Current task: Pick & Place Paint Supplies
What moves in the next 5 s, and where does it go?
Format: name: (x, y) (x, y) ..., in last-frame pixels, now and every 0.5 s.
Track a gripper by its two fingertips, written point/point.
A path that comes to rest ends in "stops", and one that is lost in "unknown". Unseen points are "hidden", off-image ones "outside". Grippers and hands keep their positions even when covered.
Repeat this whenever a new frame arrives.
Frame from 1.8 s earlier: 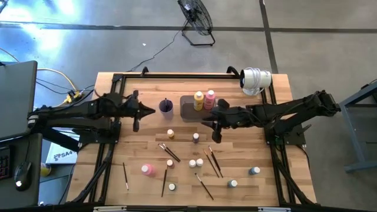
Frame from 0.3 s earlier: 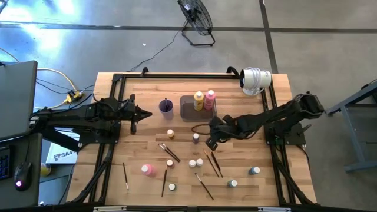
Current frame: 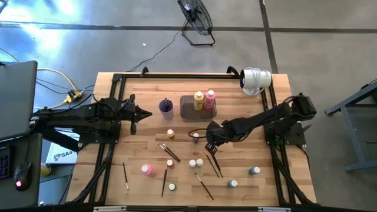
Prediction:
short black paintbrush: (215, 160) (215, 160) (215, 160) (215, 160) (215, 160) (215, 160) (217, 158) (221, 150) (218, 135) (213, 126) (208, 129)
robot's left gripper: (152, 114)/(152, 114) (152, 114)/(152, 114) (152, 114)/(152, 115) (152, 115)/(152, 115) (152, 115)/(152, 115) (152, 115)/(152, 115) (152, 115)/(152, 115) (152, 115)/(152, 115) (152, 115)/(152, 115) (154, 113)/(154, 113) (165, 114)/(165, 115)
robot's right gripper: (212, 140)/(212, 140) (212, 141)/(212, 141) (210, 143)/(210, 143) (208, 147)/(211, 143) (208, 147)/(210, 144) (209, 146)/(210, 145) (211, 146)/(211, 146) (213, 139)/(213, 139) (210, 134)/(210, 134) (210, 125)/(210, 125) (207, 119)/(207, 119)

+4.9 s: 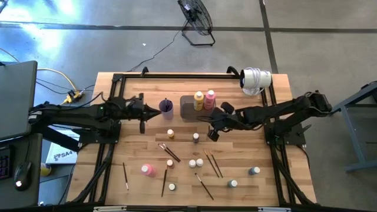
short black paintbrush: (209, 127) (204, 137) (202, 139) (204, 138) stops
robot's left gripper: (162, 113)/(162, 113) (170, 111)/(171, 117) (170, 111)/(170, 118) (169, 112)/(170, 119) stops
robot's right gripper: (208, 121)/(208, 120) (208, 124)/(208, 124) (216, 139)/(216, 139) (215, 143)/(215, 143) (213, 144)/(213, 144) (213, 147)/(213, 147) (213, 147)/(213, 147) (211, 148)/(214, 145) (211, 149)/(213, 147) (216, 146)/(216, 146) (217, 147)/(217, 147)

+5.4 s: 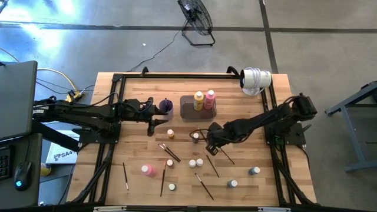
thin dark paintbrush: (223, 151) (216, 134) (213, 117) (209, 113) (207, 111) (207, 111) (207, 111) (208, 111) (207, 112) (206, 112) (184, 104)
robot's left gripper: (168, 114)/(168, 121) (168, 114)/(168, 121) (171, 110)/(171, 117) (177, 112)/(177, 121) (196, 110)/(196, 120) (207, 113)/(207, 122) (209, 115)/(208, 120) (209, 118)/(208, 119) (208, 119)/(208, 120) (205, 116)/(205, 117) (191, 104)/(191, 104)
robot's right gripper: (214, 141)/(214, 141) (212, 129)/(212, 129) (212, 117)/(212, 117) (207, 110)/(208, 110) (205, 110)/(205, 110) (205, 110)/(205, 110) (206, 110)/(206, 110) (206, 110)/(206, 110) (205, 110)/(205, 110) (212, 112)/(213, 111) (227, 114)/(227, 112)

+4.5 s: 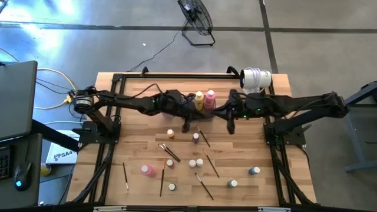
thin dark paintbrush: (206, 112) (184, 104) (162, 96) (161, 99) (160, 102) (165, 102) (166, 103) stops
robot's left gripper: (205, 116)/(205, 117) (191, 104)/(191, 104) (163, 94)/(163, 95) (162, 101)/(162, 101) (160, 99)/(160, 99) (166, 99)/(166, 99) (168, 100)/(168, 101) (166, 98)/(168, 102) (169, 92)/(172, 100) (174, 96)/(175, 104) (175, 99)/(176, 107)
robot's right gripper: (212, 112)/(213, 111) (227, 114)/(227, 112) (227, 112)/(228, 111) (228, 108)/(228, 106) (222, 109)/(222, 107) (215, 110)/(216, 108) stops

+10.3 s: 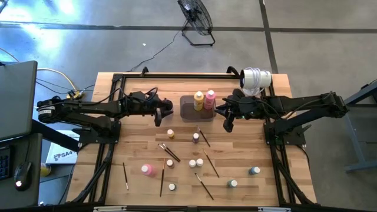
robot's left gripper: (171, 105)/(173, 112) (172, 103)/(174, 109) (160, 98)/(163, 106) (157, 112)/(156, 120) (156, 122)/(156, 132) (158, 124)/(158, 134) (158, 131)/(155, 140) (140, 157)/(131, 163) (144, 155)/(136, 162) (146, 155)/(138, 162) (147, 162)/(138, 168)

